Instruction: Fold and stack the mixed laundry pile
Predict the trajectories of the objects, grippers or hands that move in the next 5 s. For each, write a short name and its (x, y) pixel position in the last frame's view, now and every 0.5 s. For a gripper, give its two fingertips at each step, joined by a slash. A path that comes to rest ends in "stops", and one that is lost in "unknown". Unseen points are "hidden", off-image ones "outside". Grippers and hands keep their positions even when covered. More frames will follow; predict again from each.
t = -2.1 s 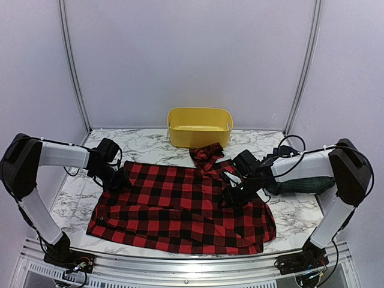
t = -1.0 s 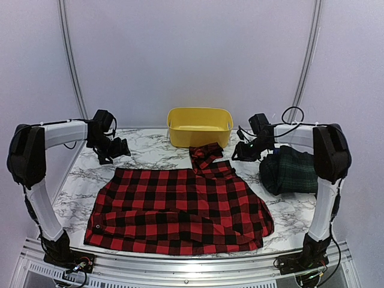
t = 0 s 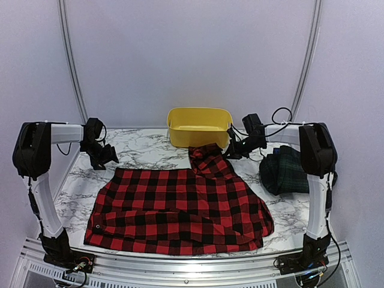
robot's left gripper: (105, 168)/(118, 162) (112, 168)/(119, 164) (117, 167)/(120, 166) (119, 168)/(120, 168) (119, 157)/(119, 157) (111, 160)/(111, 160) (103, 166)/(103, 166) (96, 173)/(98, 173) (89, 166)/(103, 164) (83, 147)/(101, 139) (95, 147)/(111, 139)
robot's right gripper: (223, 157)/(223, 157) (223, 150)/(223, 150) (223, 151)/(223, 151) (223, 149)/(223, 149) (223, 144)/(223, 144) (230, 153)/(230, 153) (234, 162)/(234, 162) (239, 182)/(239, 182) (237, 184)/(237, 184) (244, 211)/(247, 211) (240, 153)/(248, 155)

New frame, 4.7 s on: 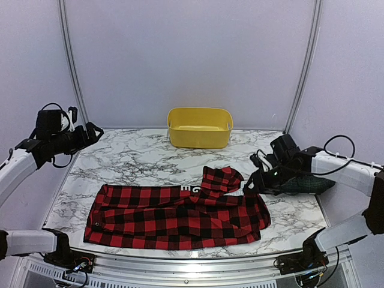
robot's left gripper: (86, 141)/(103, 132) (98, 148)/(115, 140) (101, 150)/(117, 143) (102, 148)/(118, 140) (102, 145)/(119, 139) (136, 139)/(153, 153) (179, 153)/(196, 176) (203, 155)/(203, 155) (212, 151)/(212, 151) (222, 204)/(222, 204) (223, 179)/(223, 179)
robot's right gripper: (244, 190)/(251, 191) (222, 154)/(229, 154) (210, 183)/(217, 176) (218, 192)/(221, 188) (212, 166)/(212, 166) (205, 149)/(205, 149) (200, 145)/(200, 145) (202, 143)/(202, 143) (233, 111)/(241, 113) (212, 172)/(216, 172) (196, 211)/(200, 210)

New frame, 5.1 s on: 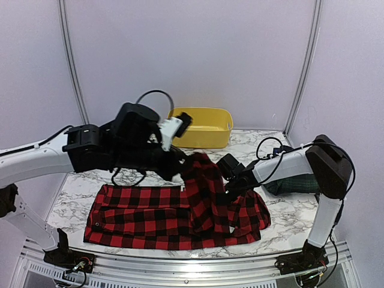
red and black plaid shirt: (179, 213) (176, 213) (177, 217) (177, 217) (177, 217) (177, 216) (174, 215) (169, 209) (164, 200) (165, 201) (182, 206)
robot's left gripper: (193, 164)/(193, 164) (131, 179)/(131, 179) (111, 197)/(111, 197) (97, 192)/(113, 185) (128, 199)/(140, 199) (124, 205)/(135, 205) (133, 195)/(144, 195) (127, 198)/(137, 197) (122, 193)/(132, 193) (125, 203)/(133, 203) (145, 212)/(154, 213)
robot's right gripper: (198, 216)/(203, 215) (210, 185)/(217, 184) (220, 208)/(227, 207) (218, 188)/(225, 187) (210, 201)/(219, 200) (230, 193)/(238, 194) (224, 191)/(230, 191) (214, 183)/(219, 183) (211, 161)/(217, 161) (212, 196)/(218, 196) (233, 177)/(239, 177)

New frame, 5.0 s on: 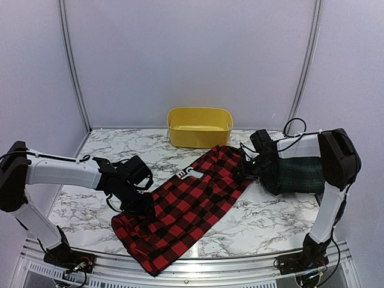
red and black plaid shirt: (182, 206) (184, 206) (187, 208) (189, 213) stops
robot's left gripper: (145, 214)/(155, 215) (141, 203)/(150, 203) (153, 223)/(160, 224) (165, 228)/(172, 230) (145, 212)/(156, 214) (132, 228)/(143, 230) (125, 240)/(137, 240) stops
robot's right gripper: (233, 178)/(239, 178) (203, 177)/(209, 177) (199, 188)/(204, 187) (190, 187)/(195, 185) (206, 195)/(214, 194) (218, 209)/(228, 210) (196, 260)/(207, 258) (179, 271)/(193, 270) (173, 278)/(189, 278) (179, 285)/(195, 285) (180, 280)/(191, 280)

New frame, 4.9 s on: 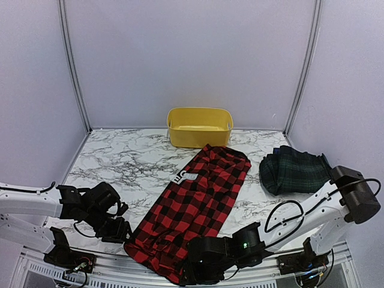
red and black plaid shirt: (189, 213) (189, 213) (189, 213) (192, 208) (199, 194) (205, 187) (205, 186) (205, 186) (204, 186) (192, 202) (190, 206)
robot's left gripper: (123, 241)/(134, 241) (123, 242)/(134, 241) (127, 246)/(128, 246) (135, 228)/(135, 228) (155, 188)/(155, 188) (177, 164)/(177, 164) (182, 163)/(182, 163) (161, 163)/(178, 156) (166, 186)/(178, 183) (153, 226)/(164, 224) (147, 194)/(160, 192)
robot's right gripper: (180, 281)/(193, 281) (183, 279)/(187, 279) (185, 278)/(185, 278) (180, 262)/(180, 262) (207, 225)/(207, 225) (241, 187)/(241, 187) (243, 185)/(243, 185) (239, 167)/(250, 172) (224, 185)/(235, 189) (207, 207)/(219, 208) (209, 193)/(214, 194)

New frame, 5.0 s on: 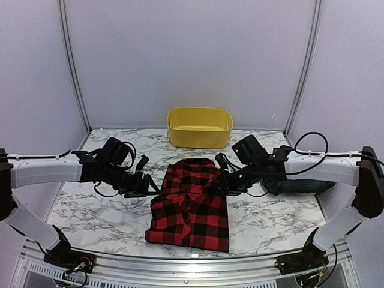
robot's left gripper: (146, 195)/(159, 193) (166, 182)/(179, 185) (175, 188)/(186, 192) (180, 189)/(191, 194) (183, 195)/(183, 195) (190, 189)/(196, 190) (168, 159)/(188, 157) (142, 173)/(159, 168) (139, 187)/(153, 184) (137, 182)/(151, 177) (140, 191)/(153, 188)
robot's right gripper: (210, 193)/(216, 193) (207, 193)/(214, 194) (206, 179)/(214, 181) (196, 198)/(202, 199) (199, 200)/(204, 202) (208, 197)/(213, 199) (201, 186)/(208, 188) (176, 200)/(183, 201) (181, 187)/(190, 188) (150, 217)/(163, 220) (163, 230)/(172, 237)

